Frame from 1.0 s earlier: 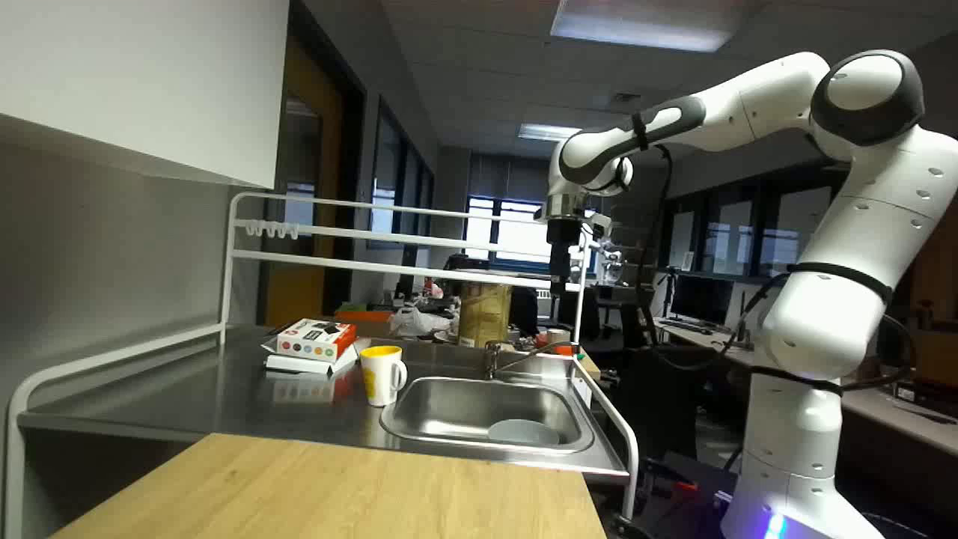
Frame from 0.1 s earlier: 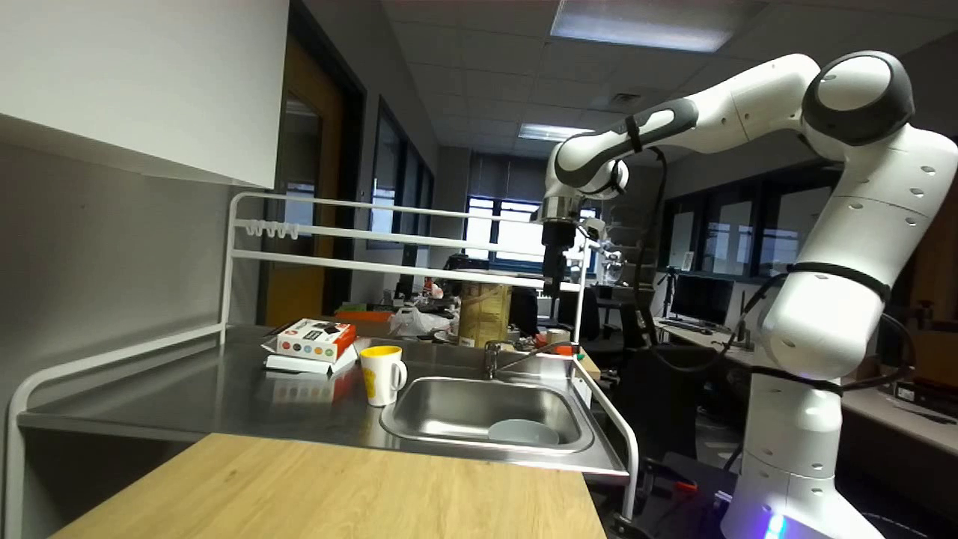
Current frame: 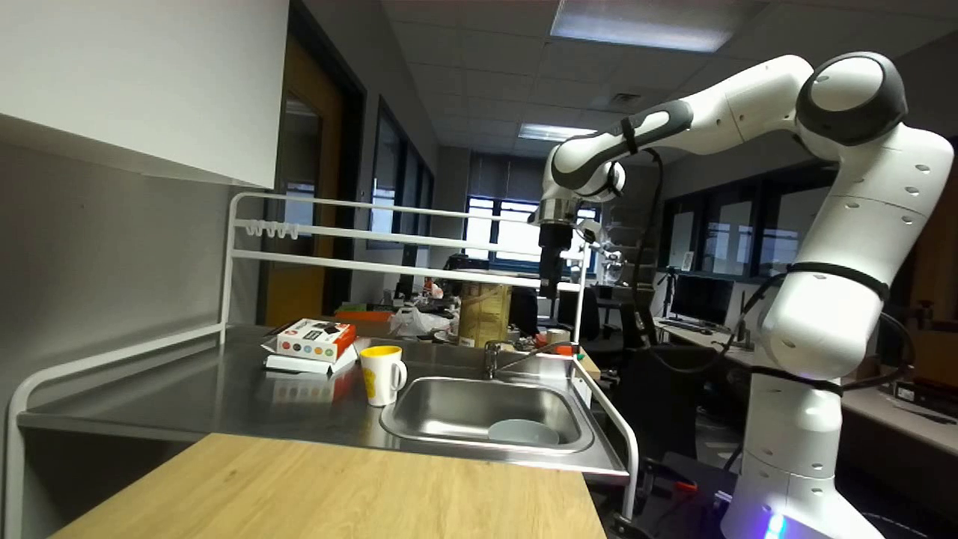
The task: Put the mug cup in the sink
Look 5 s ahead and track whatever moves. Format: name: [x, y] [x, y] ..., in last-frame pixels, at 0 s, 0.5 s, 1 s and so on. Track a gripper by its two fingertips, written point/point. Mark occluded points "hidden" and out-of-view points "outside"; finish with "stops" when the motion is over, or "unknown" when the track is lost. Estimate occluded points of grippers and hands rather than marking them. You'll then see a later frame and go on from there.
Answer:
white and yellow mug: [382, 376] [382, 376] [382, 376] [382, 376] [382, 376] [382, 376] [386, 375] [393, 373] [398, 366] [402, 349] [418, 354]
gripper: [551, 298]/[545, 297] [506, 313]/[494, 310] [451, 307]/[431, 303] [416, 312]/[390, 306] [405, 329]/[377, 326] [417, 337]/[388, 334] [429, 355]/[401, 354] [423, 366]/[412, 366] [413, 356]/[410, 356] [412, 338]/[410, 337] [437, 341]/[435, 341]

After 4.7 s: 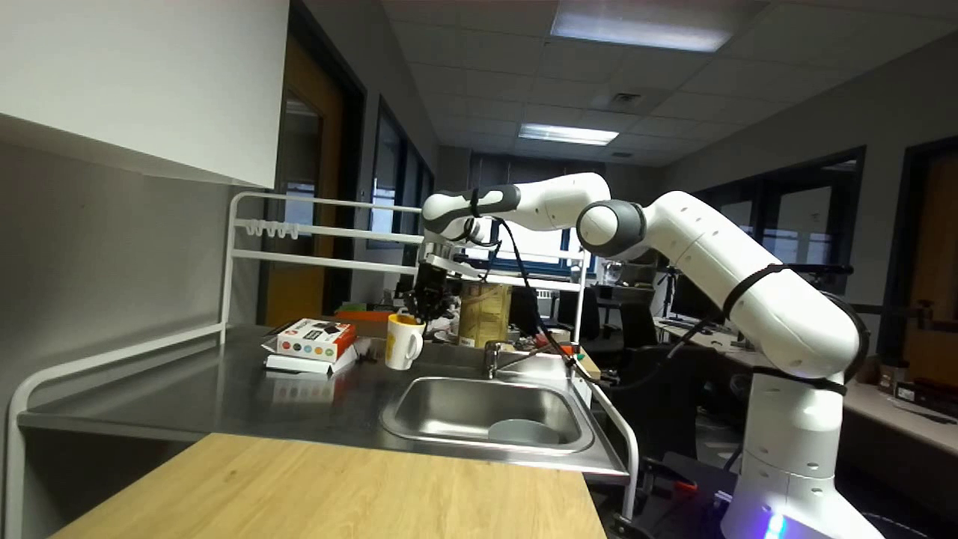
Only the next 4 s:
white and yellow mug: [404, 341] [430, 365] [457, 389] [470, 405] [437, 390] [429, 394] [422, 400] [428, 417] [431, 423]
gripper: [422, 334]/[420, 333] [448, 351]/[446, 350] [476, 380]/[473, 380] [494, 395]/[491, 395] [453, 376]/[451, 376] [444, 381]/[441, 381] [442, 390]/[440, 389] [448, 408]/[446, 408] [451, 414]/[448, 414]

